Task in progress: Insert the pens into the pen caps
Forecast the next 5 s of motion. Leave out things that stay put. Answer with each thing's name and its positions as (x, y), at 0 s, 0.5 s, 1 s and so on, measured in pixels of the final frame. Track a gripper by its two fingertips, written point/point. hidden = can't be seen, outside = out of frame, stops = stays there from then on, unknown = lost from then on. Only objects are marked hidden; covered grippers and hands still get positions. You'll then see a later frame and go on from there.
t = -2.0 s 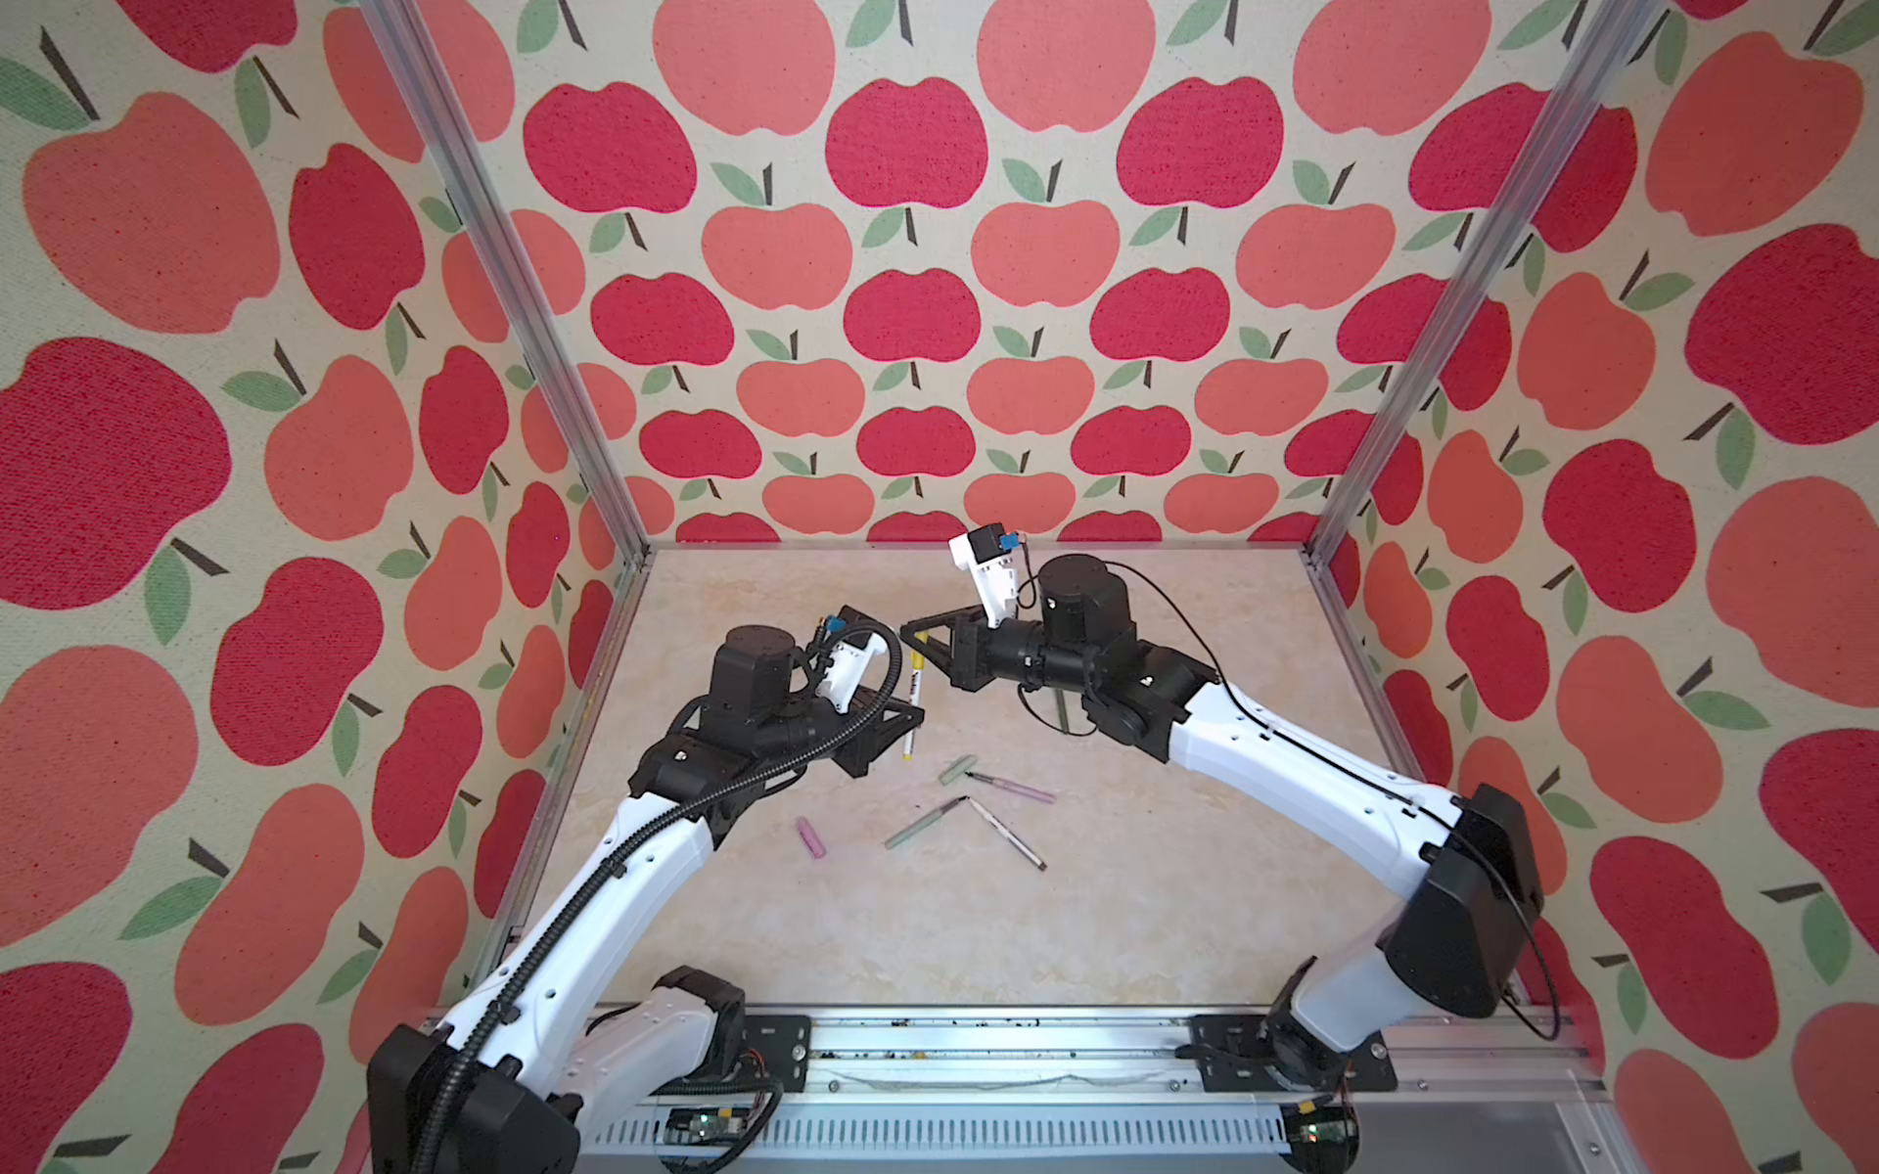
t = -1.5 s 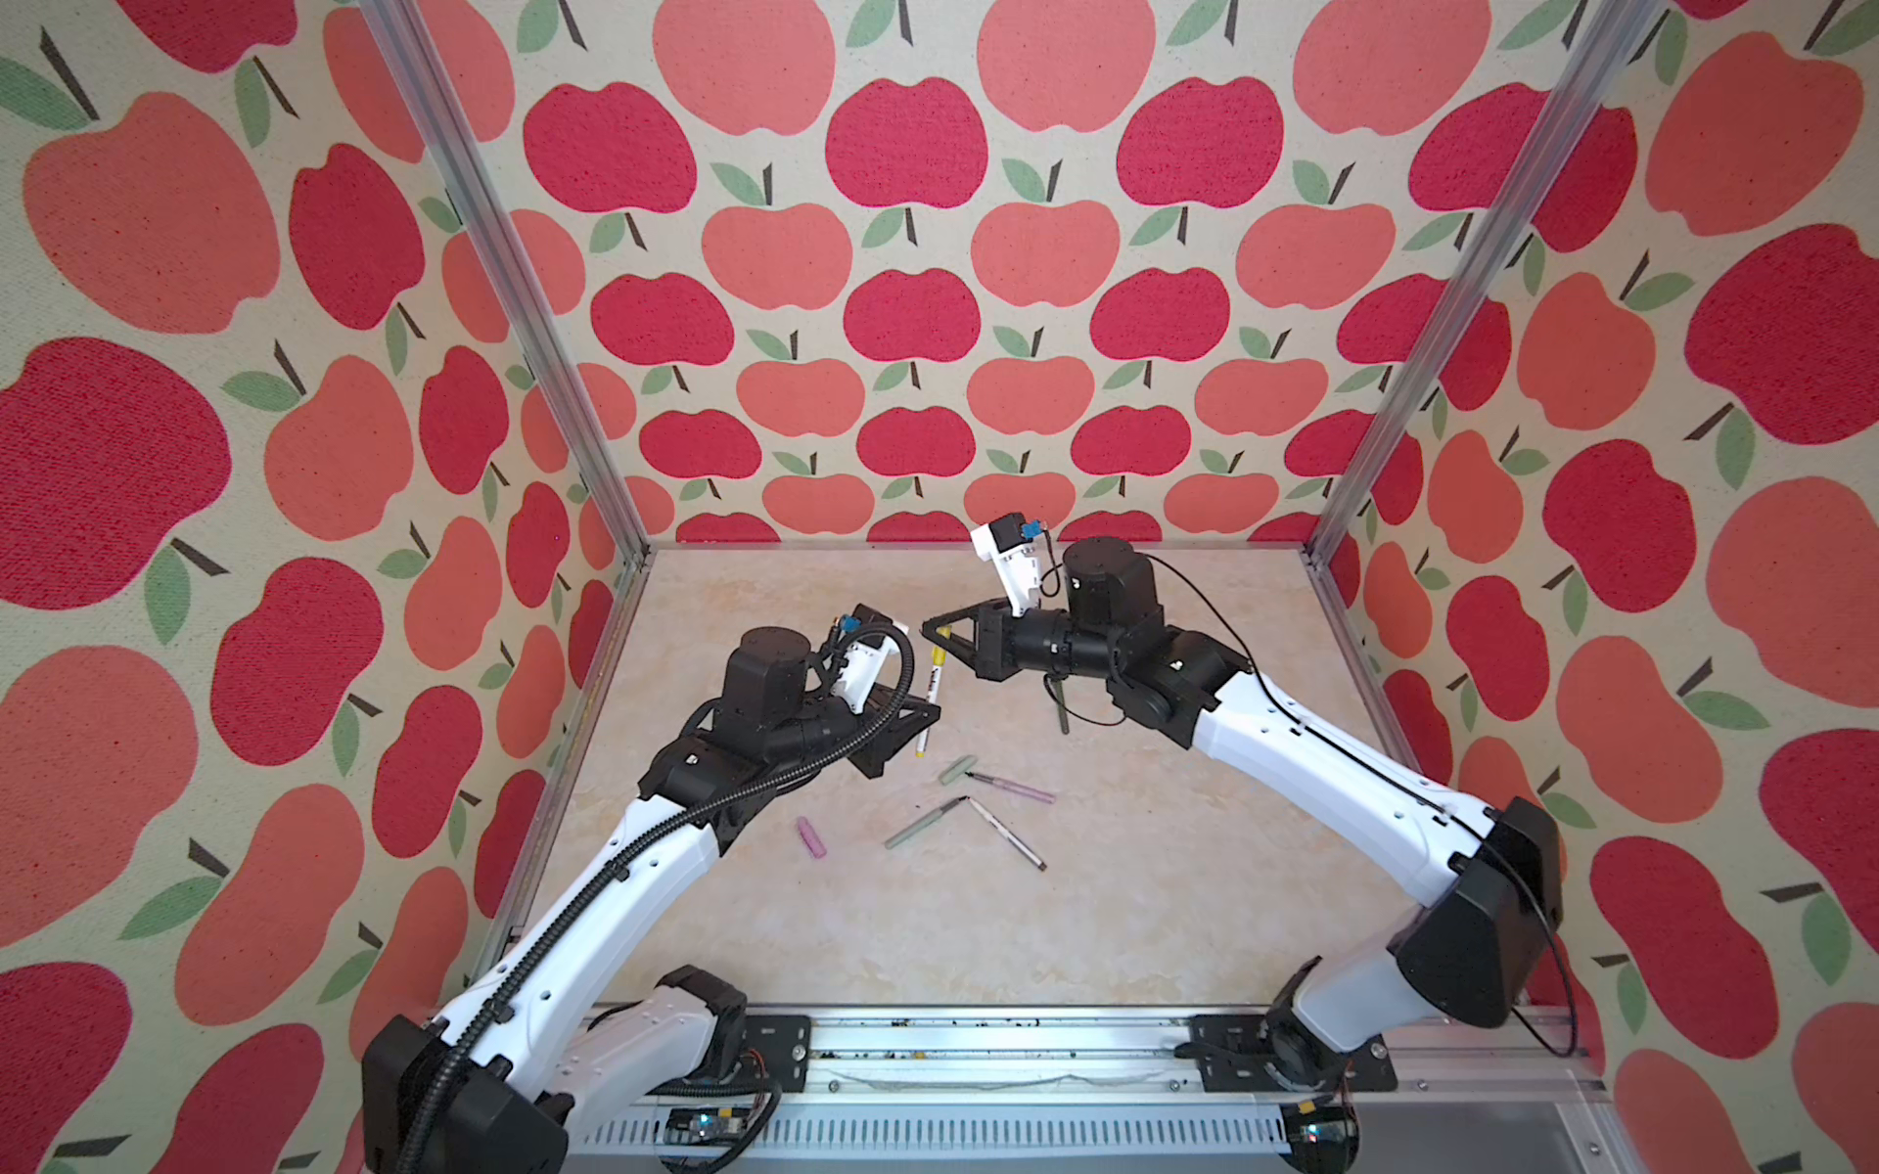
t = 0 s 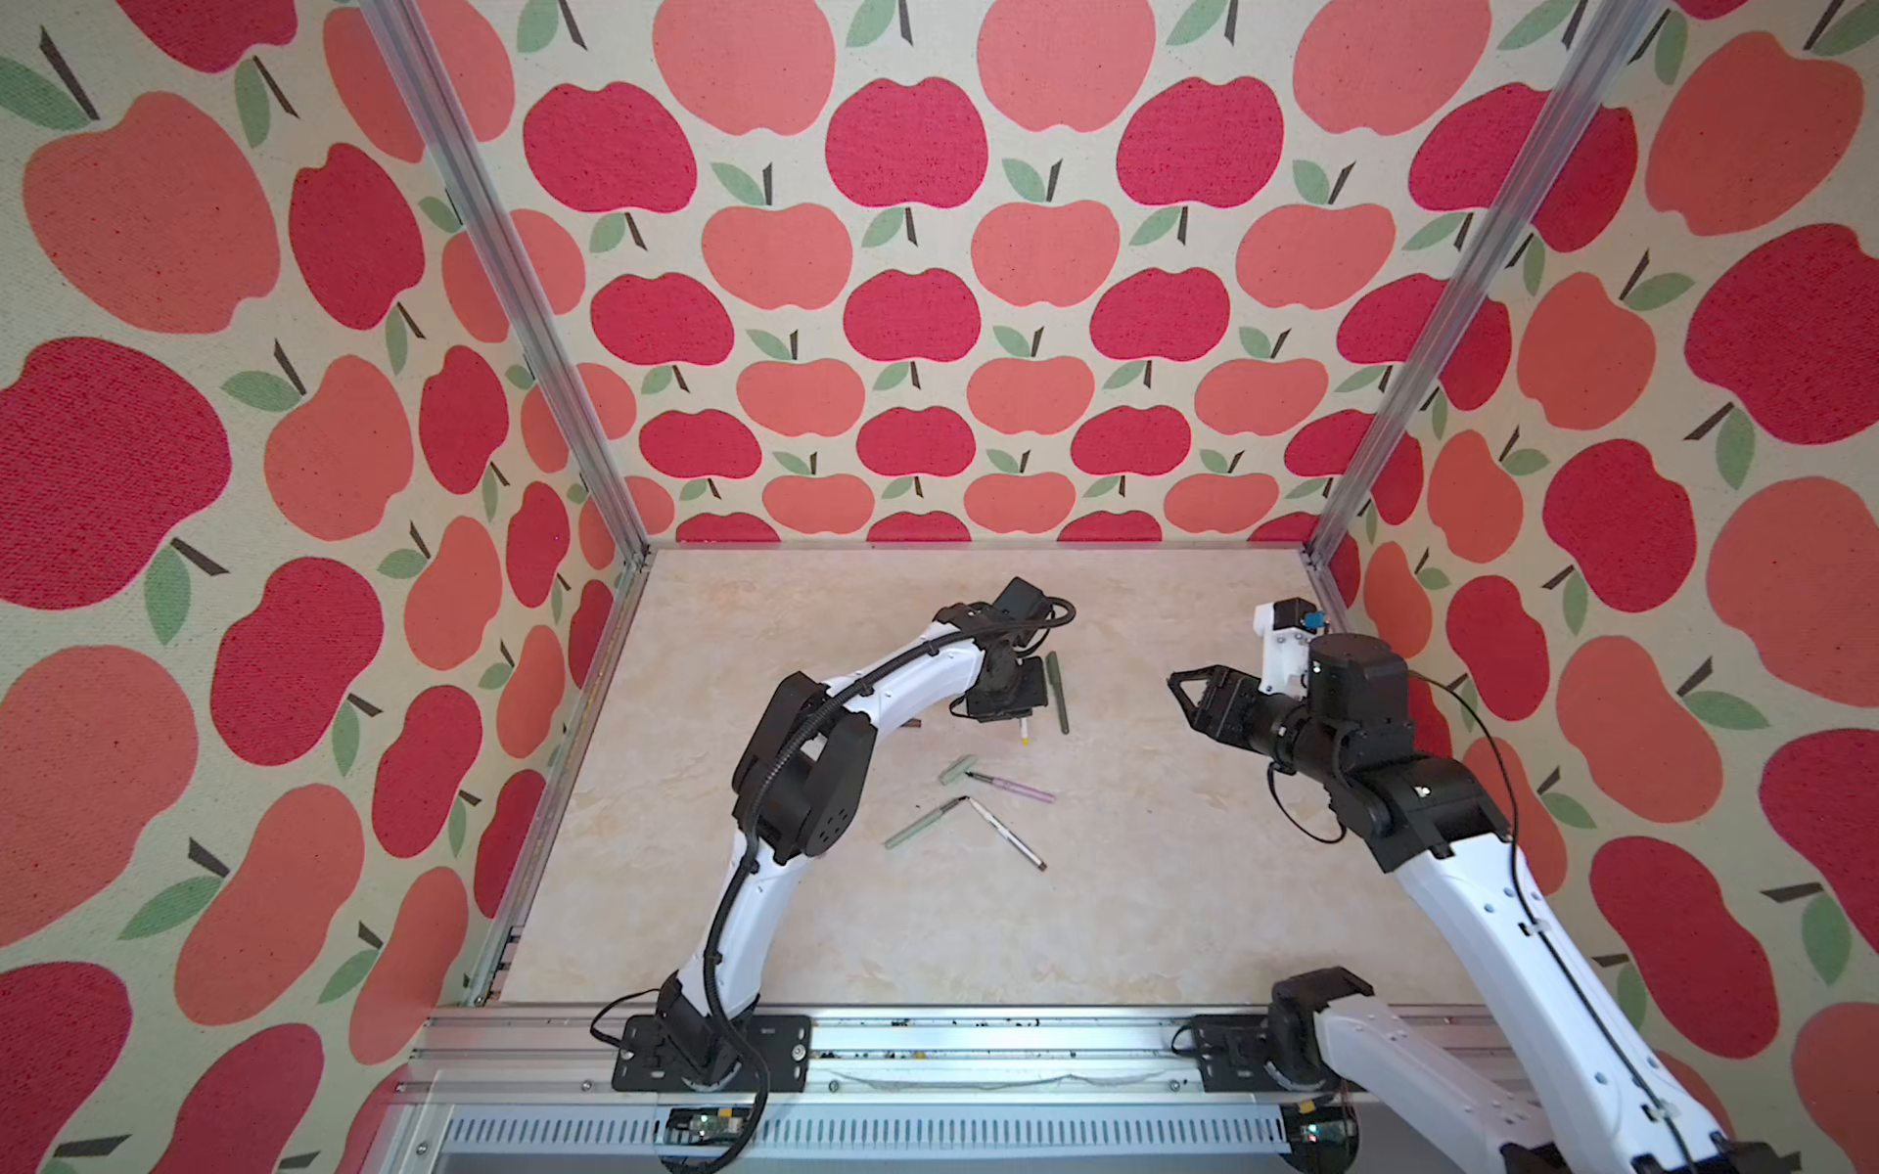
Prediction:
left gripper: (1016, 713)/(1030, 713) (1020, 709)/(1034, 709) (1024, 705)/(1038, 705) (1025, 704)/(1039, 704) (1025, 704)/(1039, 704) (1020, 704)/(1049, 702) (1022, 663)/(1056, 660) (1013, 608)/(1048, 605) (887, 675)/(898, 649) (816, 709)/(832, 680) (820, 749)/(838, 717)
right gripper: (1169, 678)/(1192, 722) (1165, 686)/(1189, 729) (1161, 694)/(1187, 735) (1162, 693)/(1188, 734) (1163, 695)/(1189, 734) (1160, 693)/(1189, 734) (1156, 694)/(1186, 735) (1148, 710)/(1180, 751) (1101, 754)/(1139, 790) (1001, 754)/(1012, 780) (957, 792)/(977, 820)

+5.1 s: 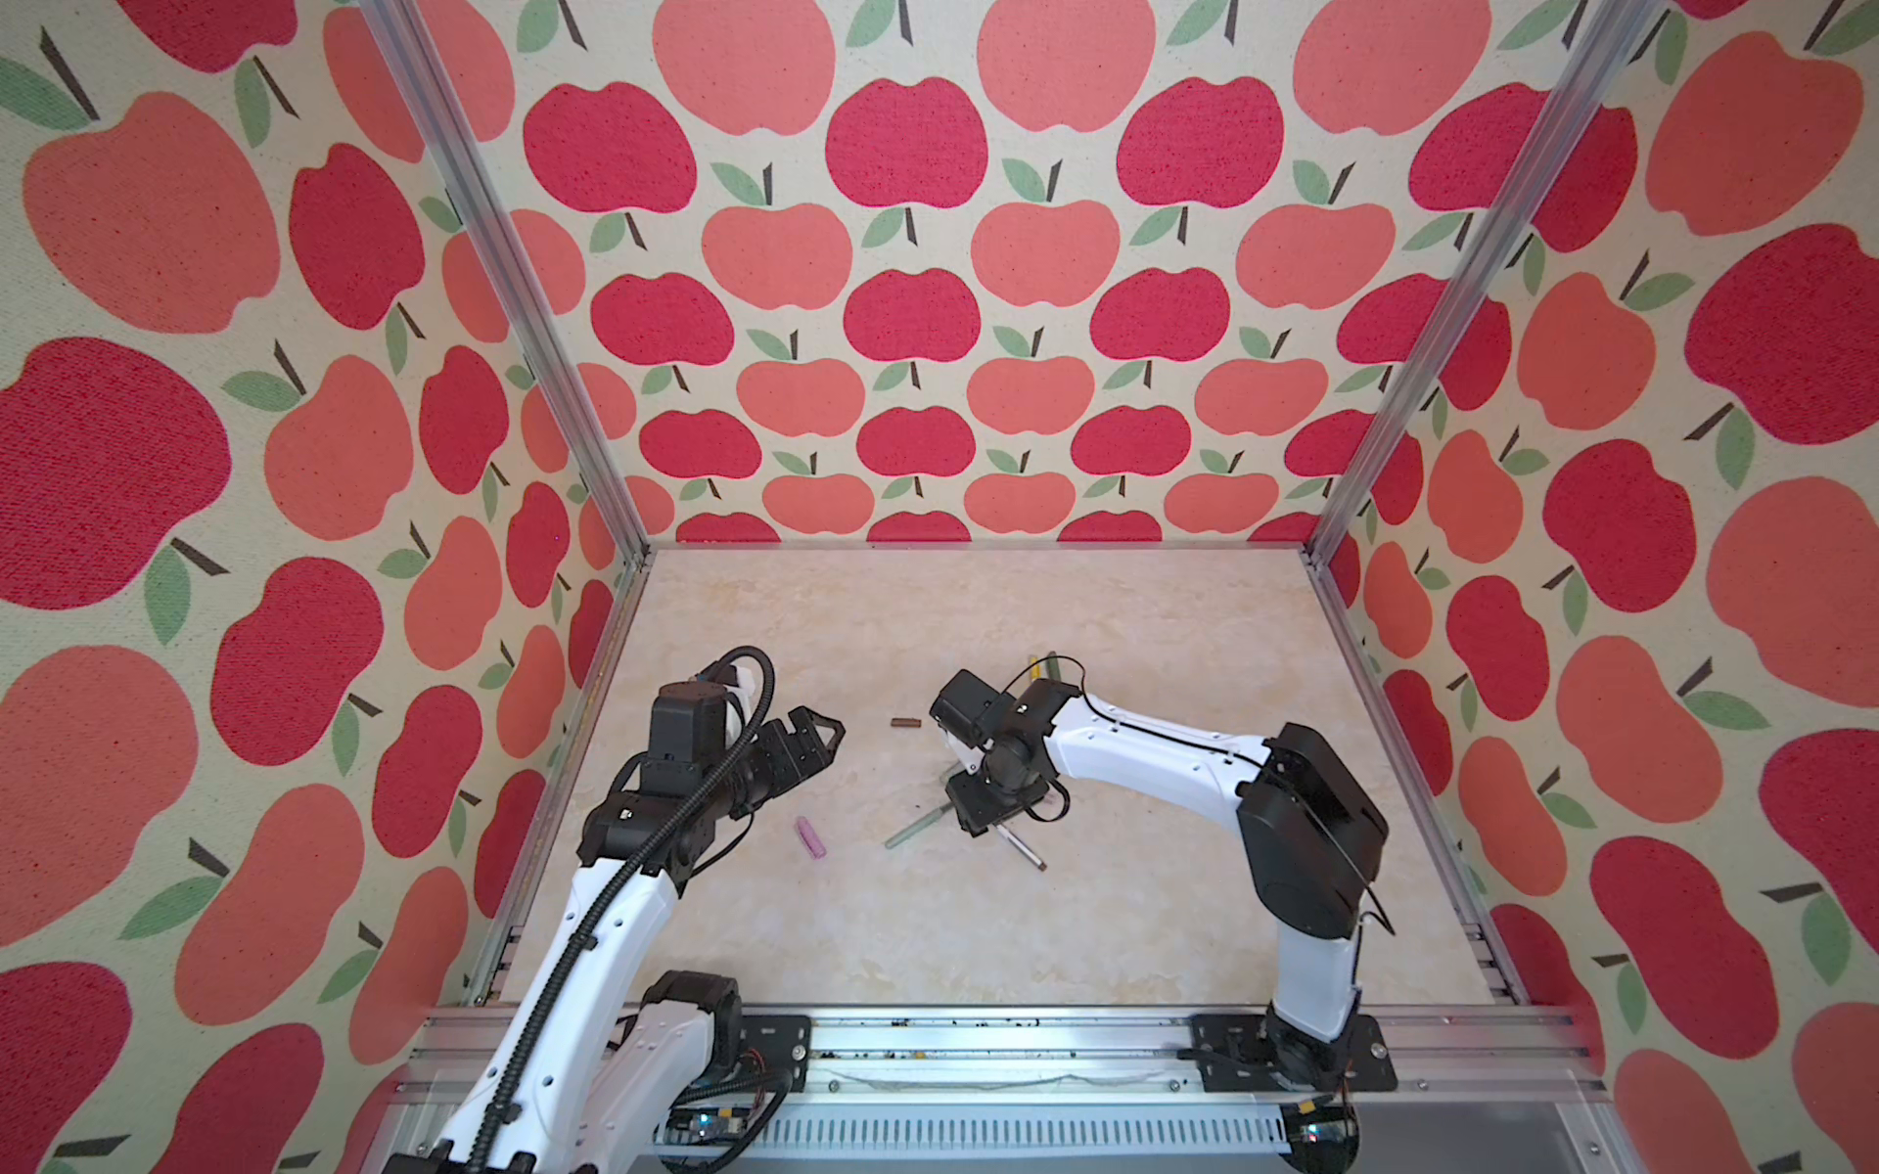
white pen with brown end: (1007, 834) (1007, 834) (1001, 836) (997, 830) (976, 770) (951, 693) (949, 694) (947, 695) (914, 704) (870, 743) (855, 798)
left gripper: (825, 757)/(843, 725) (825, 760)/(843, 728) (825, 760)/(843, 728) (842, 764)/(868, 726) (889, 758)/(909, 729) (944, 747)/(952, 733) (949, 742)/(955, 730) (954, 737)/(958, 727) (929, 741)/(933, 730) (888, 777)/(894, 765) (873, 830)/(879, 818)
right gripper: (951, 801)/(975, 831) (963, 813)/(989, 836) (978, 828)/(992, 836) (980, 821)/(994, 828) (966, 758)/(976, 766) (945, 678)/(951, 687) (942, 679)/(947, 689) (938, 680)/(944, 691) (934, 667)/(948, 683) (918, 670)/(940, 691) (894, 705)/(915, 726)

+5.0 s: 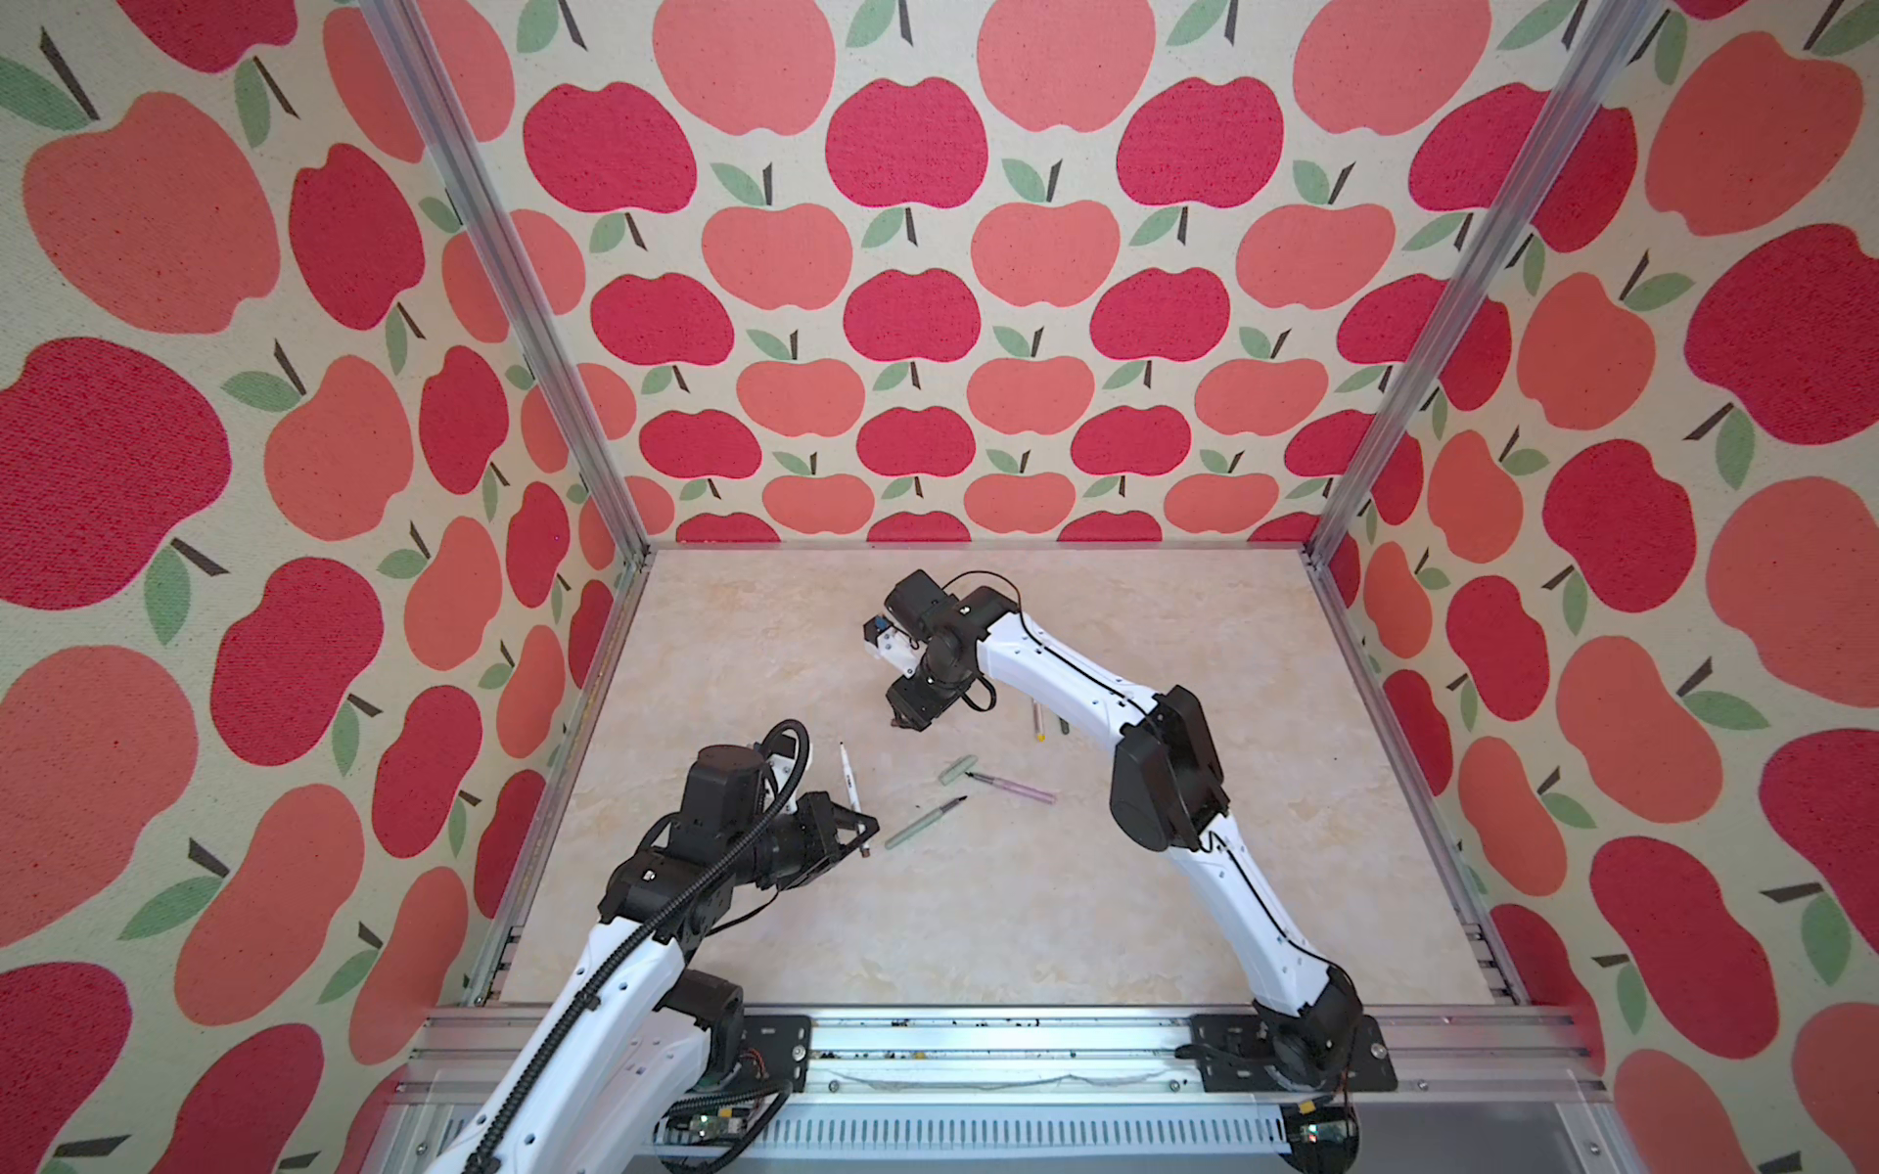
white pen with brown end: (854, 801) (851, 813) (854, 808) (857, 805) (885, 809) (928, 779) (944, 758) stops
brown pen cap: (907, 722) hidden hidden hidden (931, 710) (943, 677) stops
left gripper: (872, 834)/(878, 822) (869, 845)/(875, 834) (872, 840)/(877, 829) (872, 837)/(878, 825) (898, 844)/(901, 832) (942, 814)/(944, 802) (959, 791)/(960, 781) stops
right gripper: (893, 707)/(913, 728) (887, 719)/(910, 740) (894, 724)/(910, 735) (898, 727)/(912, 736) (920, 711)/(932, 723) (937, 666)/(945, 678) stops

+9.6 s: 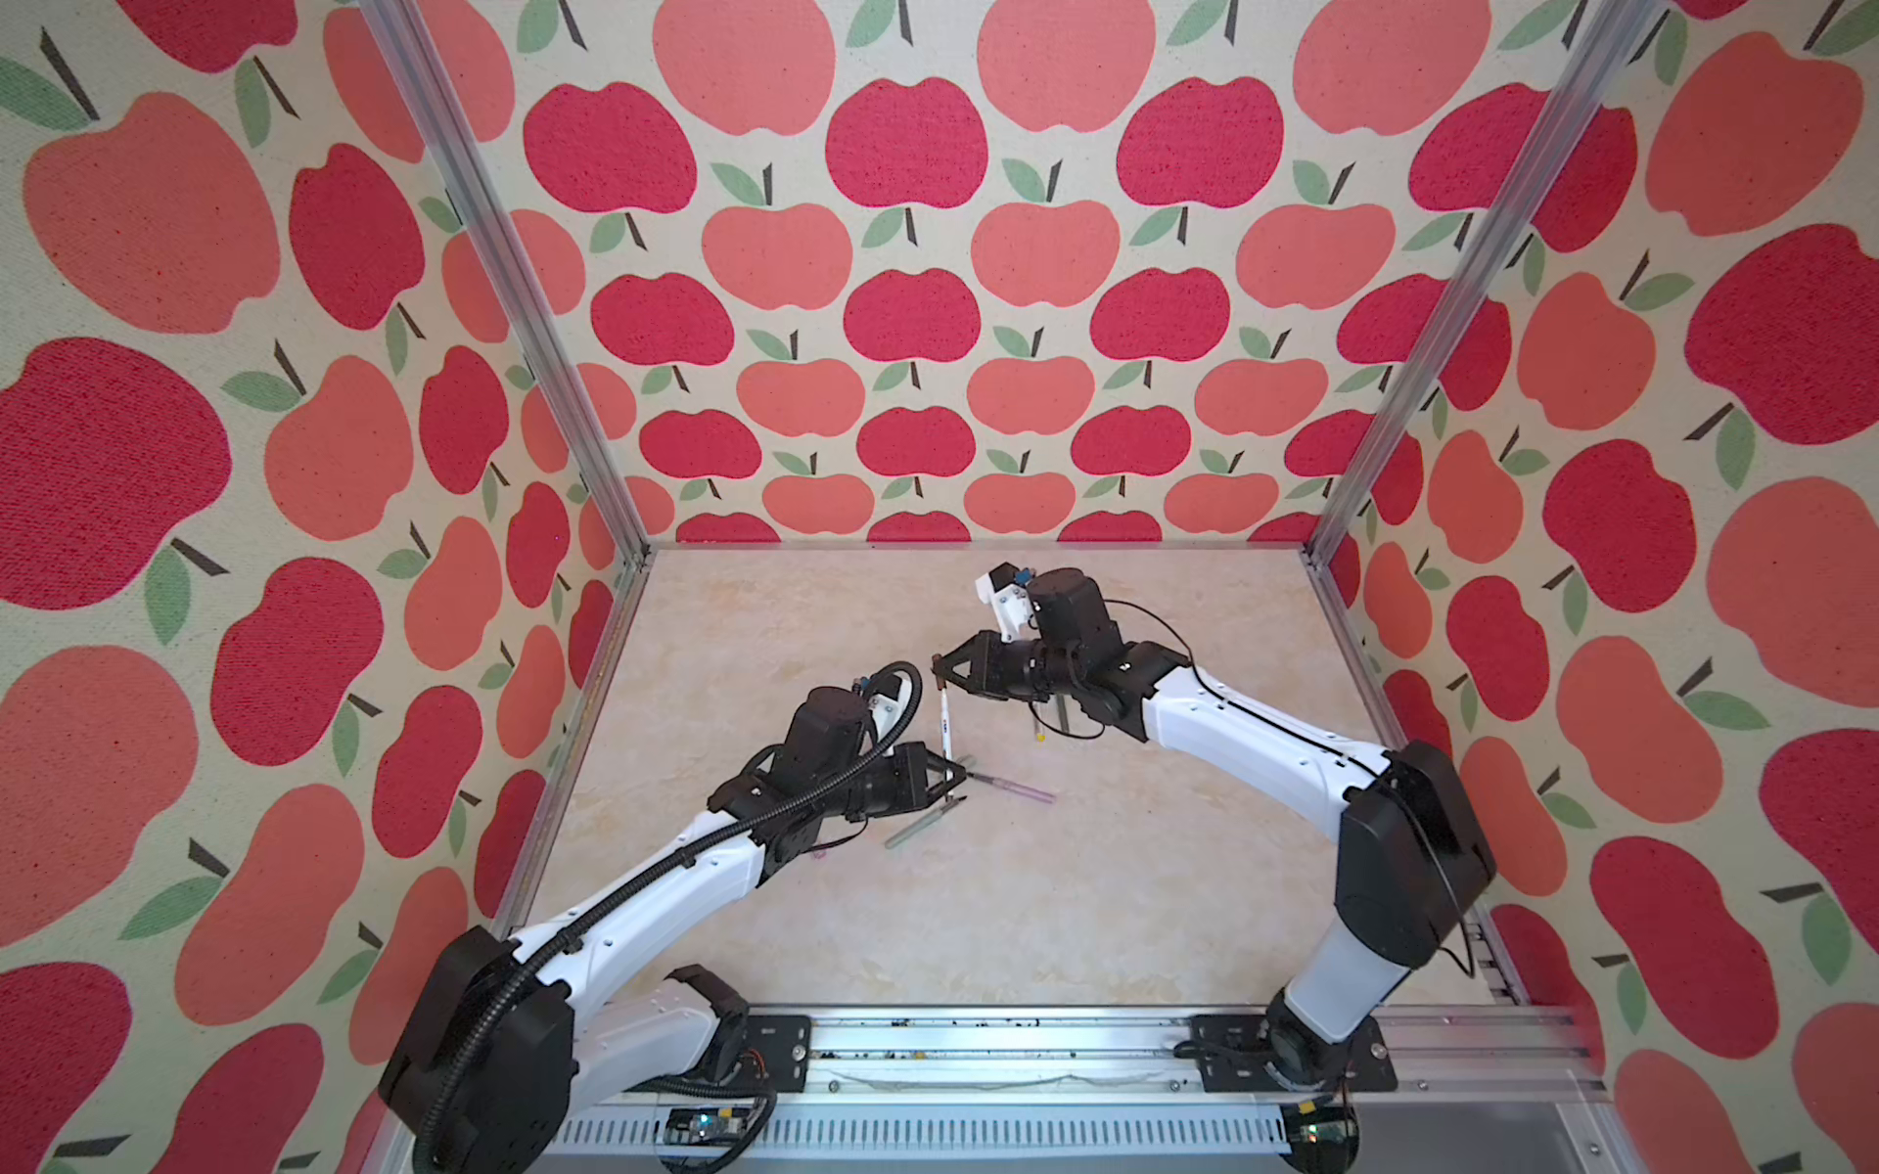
white pen with brown end: (945, 743) (941, 743) (931, 743) (919, 725) (919, 704) (898, 612) (925, 616) hidden (1007, 707) stops
brown pen cap: (939, 672) (937, 680) (925, 687) (922, 666) (925, 649) (895, 552) hidden hidden hidden hidden hidden
left gripper: (963, 778)/(963, 766) (959, 776)/(959, 764) (945, 772)/(945, 760) (931, 754)/(928, 743) (931, 737)/(925, 725) (914, 642)/(906, 631) (939, 649)/(932, 637) (969, 737)/(981, 731) (992, 737)/(1006, 735) stops
right gripper: (934, 657)/(939, 669) (930, 665)/(937, 677) (919, 672)/(925, 684) (916, 655)/(925, 669) (919, 643)/(934, 660) (915, 741)/(936, 759) (996, 719)/(1018, 744) (1141, 664)/(1160, 697) (1159, 693)/(1181, 725) (1164, 706)/(1189, 741) (1163, 711)/(1189, 746)

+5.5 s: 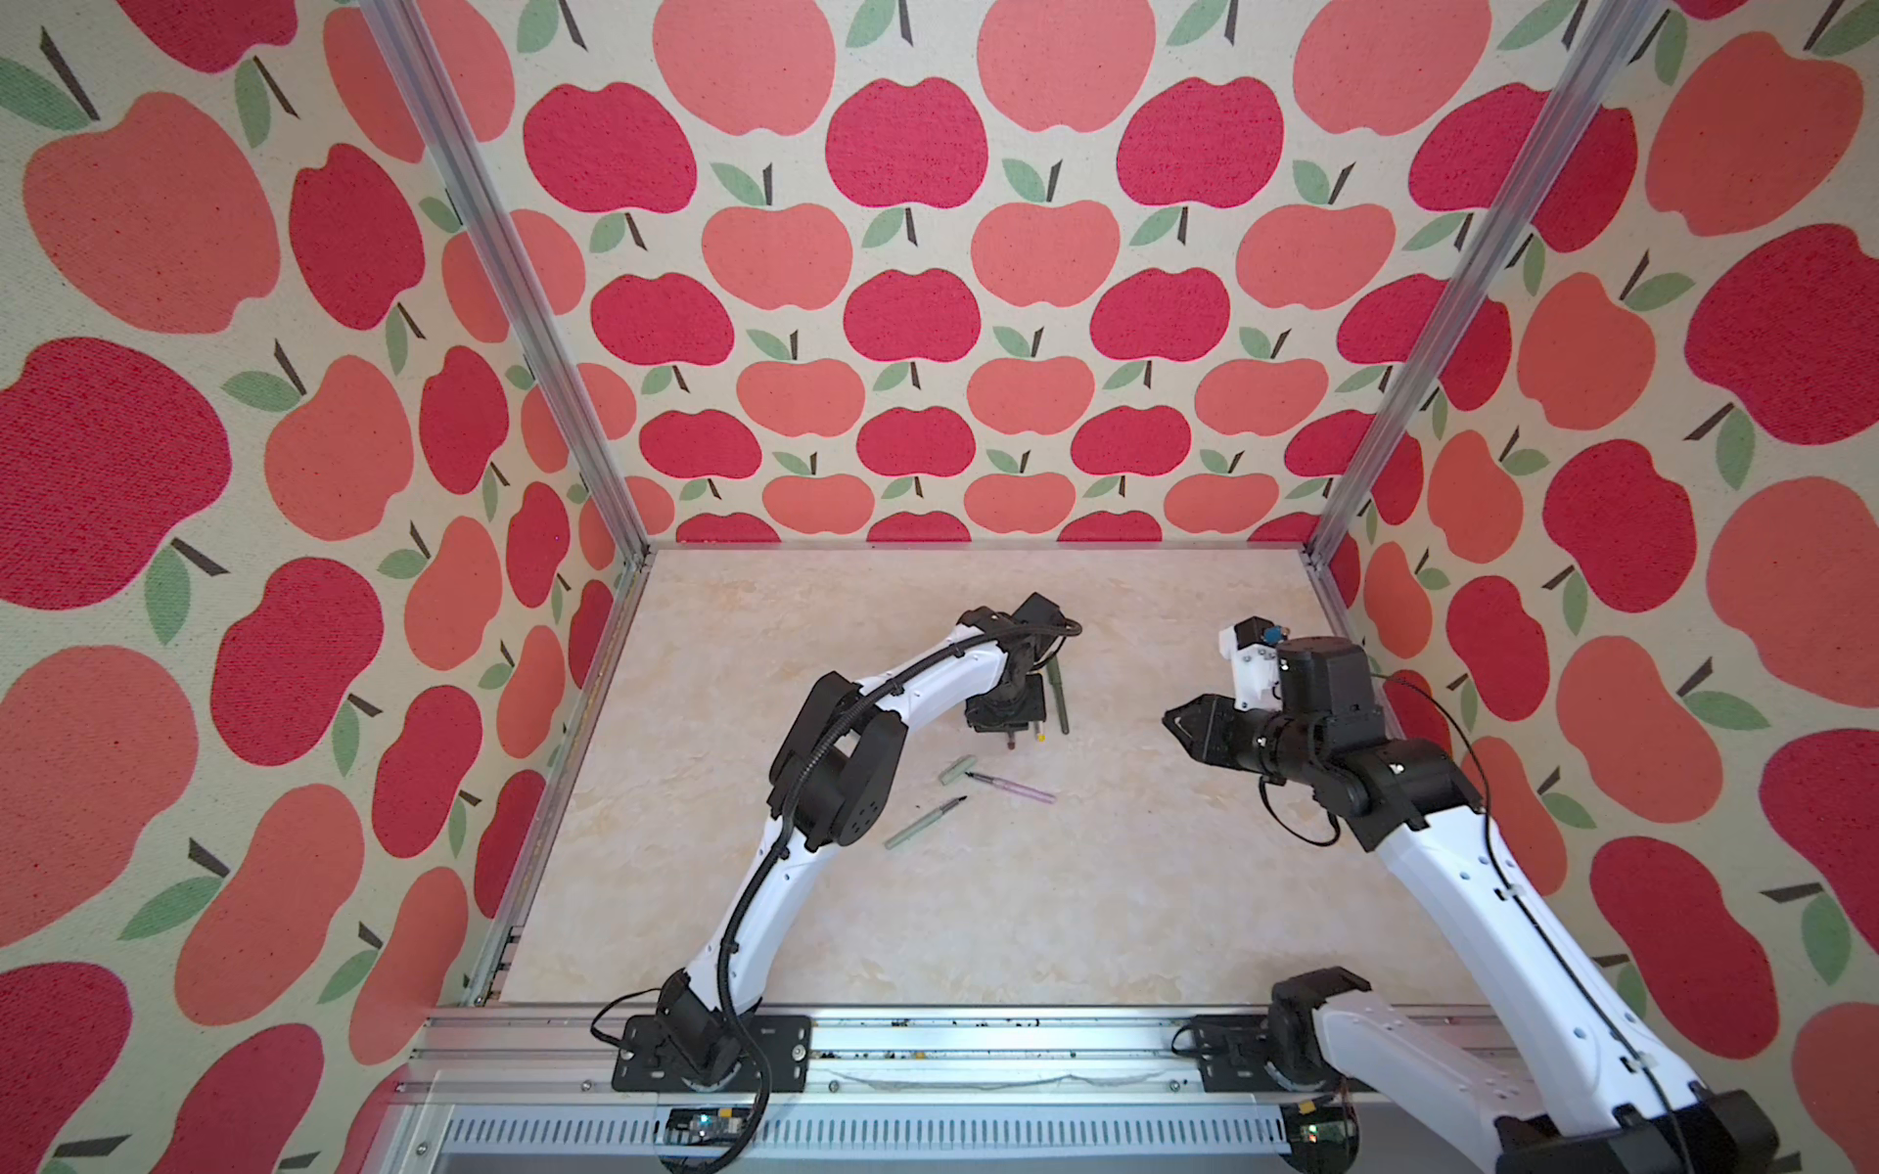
left gripper: (1004, 728)/(1019, 728) (1004, 722)/(1019, 722) (998, 719)/(1028, 719) (995, 716)/(1025, 716) (951, 701)/(978, 696) (860, 819)/(878, 801) (904, 848)/(928, 848) (919, 833)/(945, 840) (920, 827)/(942, 835) (926, 825)/(941, 831) (943, 828)/(960, 831)
right gripper: (1163, 716)/(1189, 751) (1163, 725)/(1189, 760) (1160, 728)/(1189, 763) (1151, 728)/(1183, 763) (1095, 763)/(1133, 798) (1033, 778)/(1060, 807) (1033, 743)/(1060, 769) (1040, 740)/(1067, 769) stops

